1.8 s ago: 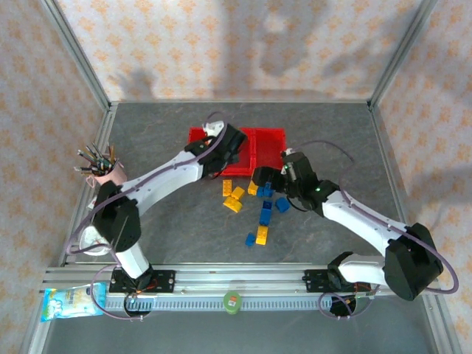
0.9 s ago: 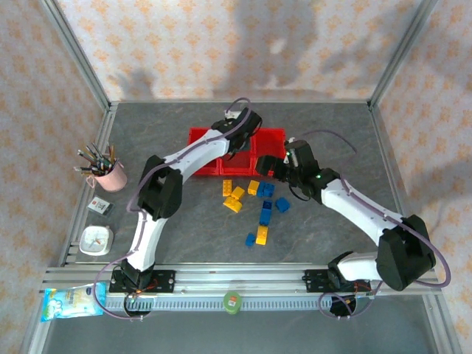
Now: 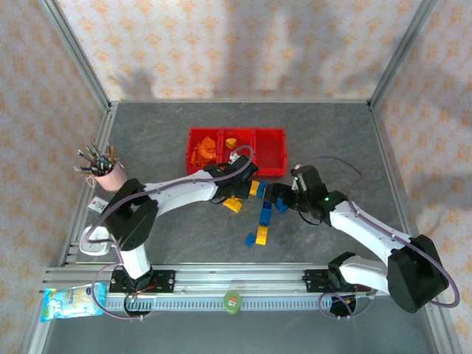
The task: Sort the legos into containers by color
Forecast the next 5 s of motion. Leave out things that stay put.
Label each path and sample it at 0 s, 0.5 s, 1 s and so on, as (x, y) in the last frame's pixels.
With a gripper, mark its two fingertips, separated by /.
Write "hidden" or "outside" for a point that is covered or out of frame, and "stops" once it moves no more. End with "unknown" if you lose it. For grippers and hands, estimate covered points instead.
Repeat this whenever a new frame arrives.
robot's left gripper: (228, 183)/(243, 187) (233, 189)/(243, 193) (236, 181)/(243, 184) (233, 139)/(241, 139) (236, 135)/(247, 134) (224, 145)/(238, 144) (212, 189)/(231, 183) (214, 205)/(234, 195) (224, 207)/(242, 199) (224, 207)/(237, 201) (221, 207)/(228, 203)
robot's right gripper: (268, 194)/(290, 199) (268, 193)/(290, 199) (266, 188)/(288, 194) (266, 172)/(287, 180) (266, 171)/(287, 179) (264, 170)/(286, 175) (257, 183)/(279, 186) (260, 181)/(283, 185) (267, 179)/(289, 185) stops

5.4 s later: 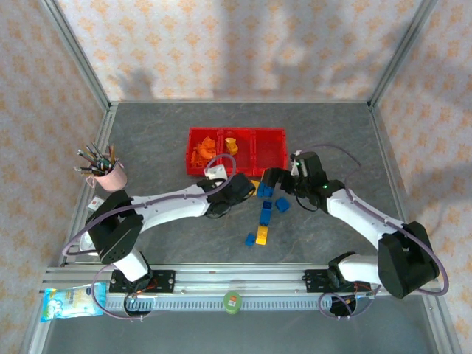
robot's left gripper: (221, 194)/(230, 192) (230, 151)/(238, 150) (233, 142)/(248, 143) (214, 154)/(230, 153) (213, 185)/(234, 185) (218, 186)/(238, 186) (222, 187)/(235, 187) (225, 188)/(232, 188) (231, 172)/(239, 172) (233, 152)/(244, 152) (227, 159)/(242, 159)
robot's right gripper: (266, 177)/(287, 184) (271, 168)/(291, 177) (267, 166)/(287, 175) (271, 167)/(290, 179) (270, 167)/(289, 182) (270, 167)/(289, 182) (270, 167)/(290, 182) (271, 165)/(290, 181) (276, 162)/(295, 177) (284, 158)/(302, 174) (283, 158)/(303, 173)

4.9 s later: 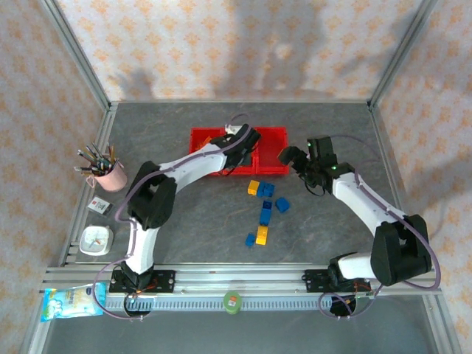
small yellow brick: (253, 187) (253, 187) (255, 187) (253, 189) (248, 192) (242, 195) hidden hidden (246, 160) stops
robot's left gripper: (228, 155)/(242, 155) (231, 182)/(249, 182) (239, 182)/(258, 180) (242, 180)/(262, 178) (221, 192)/(241, 190) (232, 187)/(252, 187) (236, 193)/(245, 194) (240, 153)/(248, 153) (231, 148)/(244, 146) (225, 138)/(245, 136) (209, 172)/(235, 172)
robot's right gripper: (283, 158)/(302, 173) (284, 170)/(304, 184) (284, 169)/(304, 183) (284, 170)/(304, 184) (284, 171)/(304, 184) (284, 171)/(304, 184) (284, 170)/(304, 184) (282, 161)/(302, 174) (282, 160)/(302, 172) (283, 162)/(305, 174) (267, 187)/(292, 194)

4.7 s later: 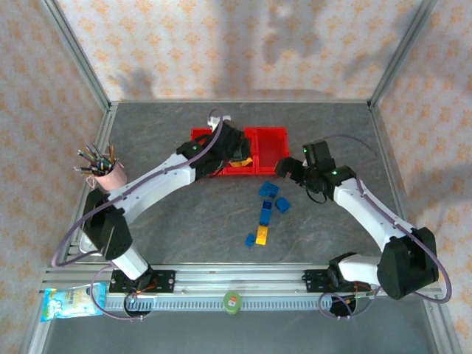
long yellow brick: (262, 235) (262, 235) (262, 235) (264, 237) (261, 225) hidden (243, 146) hidden (243, 143) stops
robot's left gripper: (220, 147)/(242, 145) (203, 183)/(229, 182) (197, 193)/(223, 191) (197, 193)/(223, 191) (197, 193)/(223, 190) (184, 174)/(210, 167) (175, 171)/(201, 161) (178, 171)/(203, 162) (190, 181)/(214, 174) (195, 186)/(219, 179) (195, 187)/(219, 179)
robot's right gripper: (280, 169)/(303, 179) (262, 201)/(287, 207) (257, 223)/(277, 229) (259, 231)/(272, 235) (259, 224)/(267, 227) (247, 165)/(255, 167) (236, 136)/(249, 138) (242, 144)/(260, 146) (256, 172)/(277, 175) (261, 191)/(281, 195) (260, 198)/(275, 201)

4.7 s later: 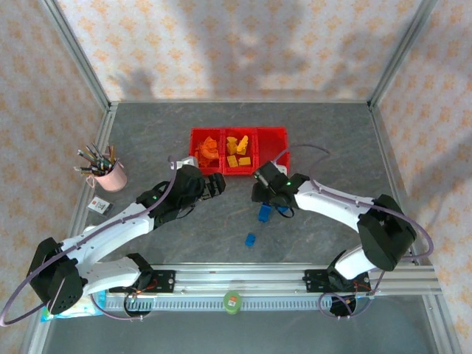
blue brick: (267, 203) hidden hidden hidden hidden (275, 145) (275, 145) (275, 145) (275, 145) hidden hidden
blue brick: (282, 204) (282, 204) (282, 204) (282, 204) (282, 204) (282, 204) (282, 205) (282, 206) (283, 202) (279, 179) (274, 153)
robot's left gripper: (196, 186)/(219, 179) (194, 188)/(218, 180) (194, 188)/(218, 180) (192, 173)/(216, 164) (192, 168)/(216, 159) (193, 169)/(217, 160) (200, 186)/(223, 177) (200, 186)/(223, 176) (201, 185)/(224, 175) (201, 169)/(224, 160) (195, 165)/(219, 155)
robot's right gripper: (259, 194)/(277, 197) (261, 199)/(273, 200) (261, 195)/(269, 196) (266, 155)/(273, 157) (265, 138)/(275, 140) (275, 153)/(291, 155) (273, 195)/(292, 197) (274, 201)/(289, 201) (279, 196)/(286, 196) (274, 150)/(280, 151) (267, 139)/(280, 142)

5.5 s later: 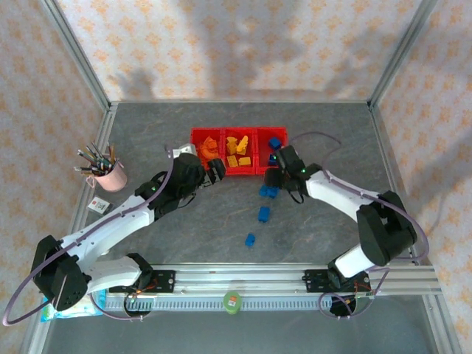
blue brick: (272, 191) hidden hidden hidden hidden (268, 144) hidden (265, 147) stops
blue brick: (265, 189) (265, 189) (264, 183) (264, 183) (264, 183) (264, 183) (264, 183) (264, 183) (263, 184) (268, 173) (272, 165)
robot's left gripper: (195, 173)/(219, 164) (196, 183)/(218, 174) (196, 184)/(219, 174) (198, 183)/(221, 173) (202, 170)/(226, 162) (199, 169)/(223, 160) (198, 177)/(222, 169) (201, 184)/(224, 175) (200, 184)/(223, 175) (200, 184)/(224, 175) (203, 171)/(226, 162)
robot's right gripper: (270, 178)/(288, 179) (269, 194)/(286, 193) (272, 185)/(283, 185) (276, 179)/(283, 179) (268, 141)/(275, 142) (262, 133)/(274, 135) (260, 172)/(277, 174) (257, 177)/(274, 182) (257, 178)/(267, 181) (263, 174)/(267, 176) (277, 149)/(282, 150)

